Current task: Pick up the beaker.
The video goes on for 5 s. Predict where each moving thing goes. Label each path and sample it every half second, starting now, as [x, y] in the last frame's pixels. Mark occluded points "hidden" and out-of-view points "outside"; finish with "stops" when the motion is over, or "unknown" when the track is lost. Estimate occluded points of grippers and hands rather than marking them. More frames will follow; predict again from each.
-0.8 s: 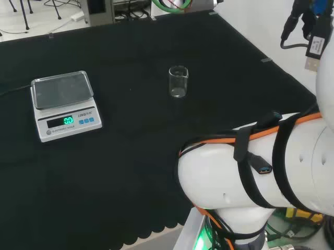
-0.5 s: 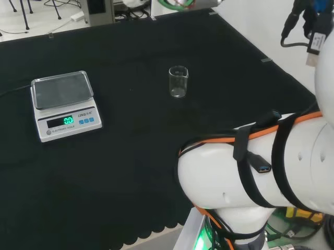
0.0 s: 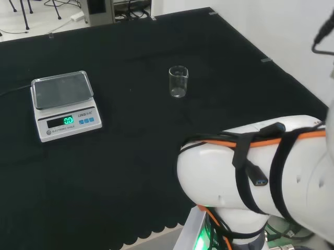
robot's hand: outside outside [171, 7] [171, 25] [176, 30] [178, 35] [183, 39] [184, 52] [174, 60] [169, 65] [175, 72]

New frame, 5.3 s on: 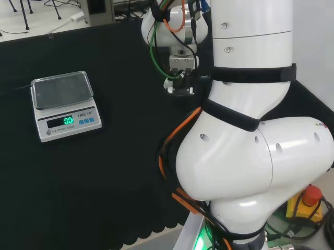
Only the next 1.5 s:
clear glass beaker: [178, 82] [177, 75] [176, 69] [175, 65]
robot's hand: [178, 75] [176, 75] [175, 68] [167, 48]

